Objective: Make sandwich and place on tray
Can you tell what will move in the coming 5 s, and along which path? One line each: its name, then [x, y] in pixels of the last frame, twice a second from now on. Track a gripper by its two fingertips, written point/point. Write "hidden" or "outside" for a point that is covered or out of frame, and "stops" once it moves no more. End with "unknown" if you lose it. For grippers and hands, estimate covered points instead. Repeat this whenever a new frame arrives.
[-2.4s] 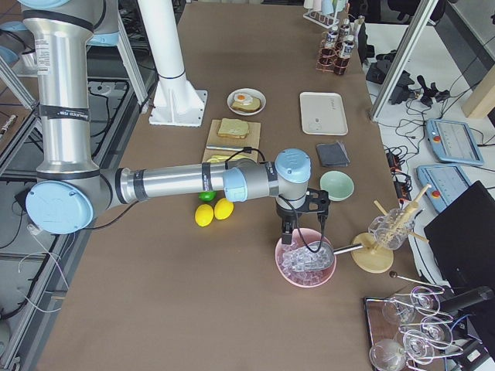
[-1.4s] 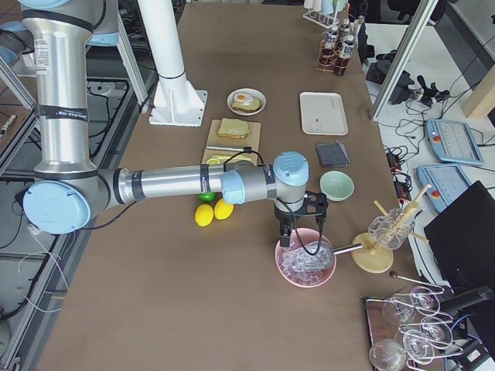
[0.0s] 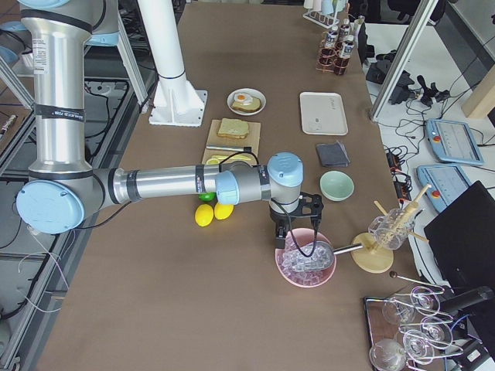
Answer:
plain bread slice: [234, 128] [234, 128] [234, 128] [234, 128] [234, 128] [234, 128] [234, 128] [233, 128] [232, 127] [235, 122] [240, 113]
robot's right gripper: [283, 220]/[281, 245] [281, 202]/[279, 226] [277, 158]/[272, 179] [265, 116]/[261, 133] [246, 107]/[242, 122] [242, 118]/[237, 131] [239, 125]/[235, 137] [236, 128]/[232, 138] [234, 133]/[233, 134] [234, 127]/[234, 128] [243, 114]/[243, 115]

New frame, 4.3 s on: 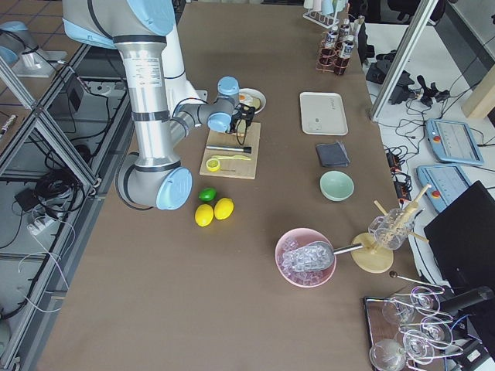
plain bread slice: [232, 127] [238, 117] [242, 109] [246, 104] [250, 98] stops
robot's left gripper: outside/[276, 0] outside/[276, 0] outside/[276, 0] outside/[276, 0] outside outside outside outside [282, 3]/[281, 8] [280, 34]/[280, 38] [268, 67]/[268, 71]
robot's right gripper: [233, 131]/[233, 132] [238, 121]/[238, 122] [248, 105]/[248, 105] [249, 94]/[249, 95] [248, 94]/[248, 95] [247, 98]/[247, 98] [245, 99]/[245, 100] [247, 96]/[244, 104] [258, 94]/[254, 111] [264, 105]/[261, 121] [271, 122]/[269, 139]

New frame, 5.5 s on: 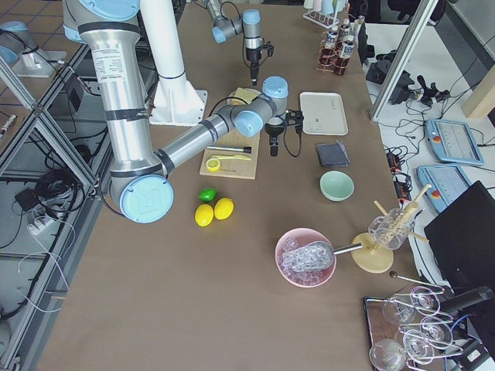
plain bread slice: [247, 97] [247, 97] [247, 97] [247, 97] [247, 97] [254, 95] [270, 92] [286, 89] [302, 92] [317, 97] [328, 102]
round white plate: [246, 101] [246, 101] [246, 101] [246, 101] [246, 101] [253, 100] [269, 96] [285, 92] [300, 94] [315, 100] [326, 105]
bread slice with fried egg: [246, 103] [246, 103] [246, 103] [246, 103] [246, 103] [253, 101] [269, 98] [286, 94] [301, 97] [316, 102] [327, 107]
robot's left gripper: [256, 82]/[254, 86] [254, 84]/[252, 88] [253, 86]/[251, 90] [251, 89]/[250, 91] [250, 89]/[249, 92] [249, 91]/[249, 91] [255, 87]/[255, 88] [275, 79]/[275, 79] [305, 81]/[305, 81] [320, 88]/[320, 88] [322, 92]/[322, 92]

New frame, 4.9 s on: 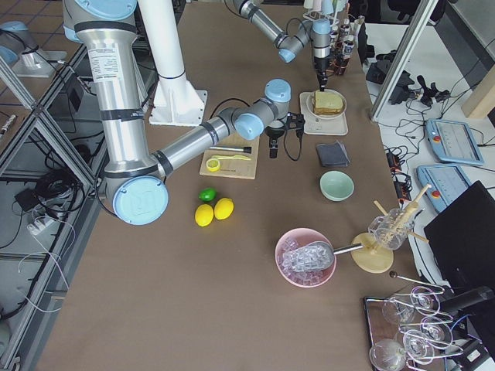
robot's left gripper: [322, 91]/[322, 91] [320, 95]/[320, 95] [319, 96]/[319, 98] [317, 84]/[319, 89] [309, 42]/[308, 48] outside/[290, 5] outside stops
robot's right gripper: [273, 138]/[273, 156] [273, 140]/[273, 158] [273, 140]/[273, 158] [276, 140]/[276, 159] [290, 163]/[293, 182] [301, 198]/[308, 220] [296, 225]/[304, 250] [294, 226]/[302, 251] [294, 224]/[302, 249] stops

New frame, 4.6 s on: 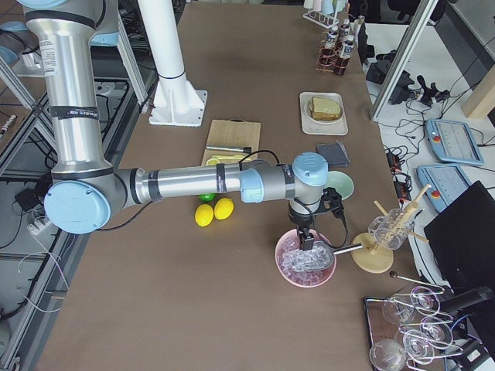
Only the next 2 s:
robot's right gripper: [294, 223]/[302, 247] [293, 221]/[301, 245] [294, 219]/[303, 243] [295, 214]/[304, 238] [297, 214]/[307, 237]

